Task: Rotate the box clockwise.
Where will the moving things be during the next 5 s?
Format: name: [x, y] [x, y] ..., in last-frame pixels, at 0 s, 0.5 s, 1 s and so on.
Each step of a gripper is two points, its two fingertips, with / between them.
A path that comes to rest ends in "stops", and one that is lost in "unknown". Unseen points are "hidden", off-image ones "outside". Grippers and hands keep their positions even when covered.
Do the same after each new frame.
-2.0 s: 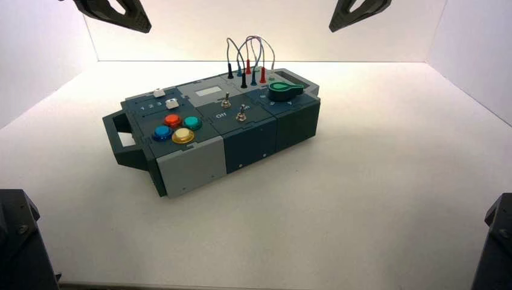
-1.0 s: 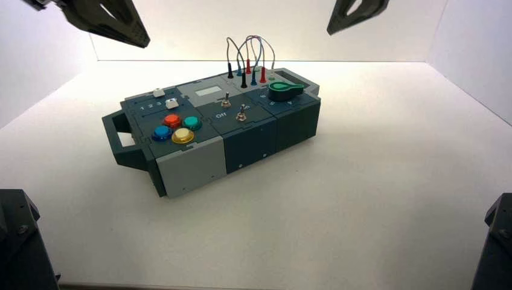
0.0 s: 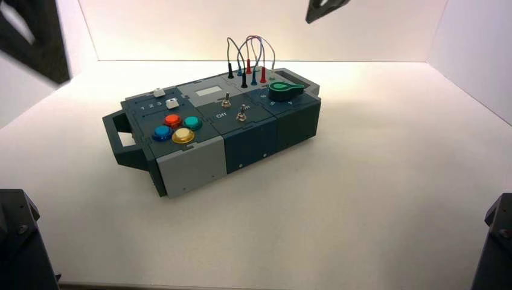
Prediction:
robot's left gripper: [40, 79]/[40, 79] [70, 118]/[70, 118] [115, 132]/[115, 132] [108, 140]/[108, 140] [122, 156]/[122, 156] [125, 174]/[125, 174] [126, 171]/[126, 171] [126, 174]/[126, 174] [128, 167]/[128, 167] [132, 165]/[132, 165] [132, 160]/[132, 160]
robot's right gripper: [312, 15]/[313, 15] [295, 31]/[296, 30] [294, 43]/[295, 43] [285, 43]/[286, 43] [281, 45]/[282, 45] [281, 45]/[282, 45] [283, 64]/[284, 64] [287, 77]/[287, 76] [293, 86]/[294, 86] [293, 76]/[293, 76] [273, 61]/[274, 60]

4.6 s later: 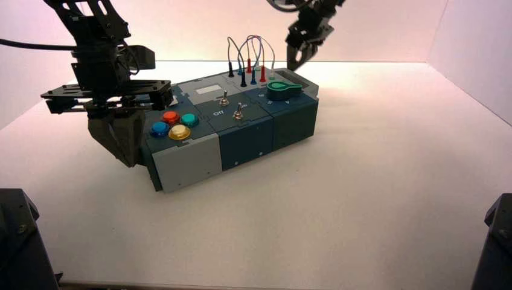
control box with buttons and wires: [216, 120] [216, 119] [217, 119] [217, 119] [217, 119] [217, 119] [217, 119] [218, 119] [223, 118] [230, 115] [237, 109]
robot's left gripper: [133, 165]/[133, 165] [132, 160]/[132, 160] [132, 159]/[132, 159] [131, 157]/[131, 157] [129, 156]/[129, 156] [128, 154]/[128, 154] [127, 155]/[127, 155] [128, 154]/[128, 154] [132, 155]/[132, 155] [130, 138]/[130, 138] [141, 124]/[142, 124]
robot's right gripper: [290, 69]/[291, 69] [268, 61]/[268, 61] [269, 63]/[270, 62] [279, 58]/[279, 58] [290, 54]/[307, 45] [295, 70]/[320, 56] [287, 86]/[312, 70] [293, 100]/[317, 83] [303, 103]/[327, 87] [312, 106]/[338, 88] [318, 107]/[346, 90]

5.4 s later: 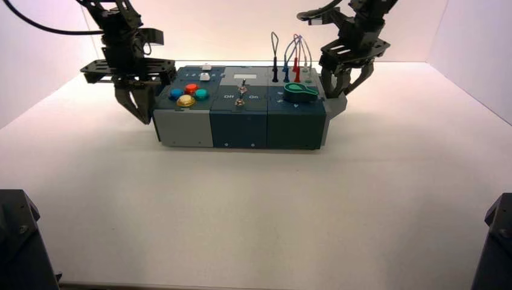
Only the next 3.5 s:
control box with buttons and wires: [243, 103] [248, 101] [257, 104] [263, 107] [264, 105] stops
robot's left gripper: [146, 120]/[147, 120] [154, 113]/[155, 113] [166, 109]/[166, 109] [174, 106]/[174, 106] [180, 99]/[180, 99] [187, 91]/[188, 91] [181, 91]/[181, 91] [172, 66]/[172, 66]
robot's right gripper: [322, 107]/[353, 91] [328, 105]/[361, 90] [338, 113]/[375, 101] [342, 121]/[384, 110] [336, 123]/[380, 110] [333, 124]/[379, 112] [331, 140]/[369, 120] [332, 124]/[371, 105]

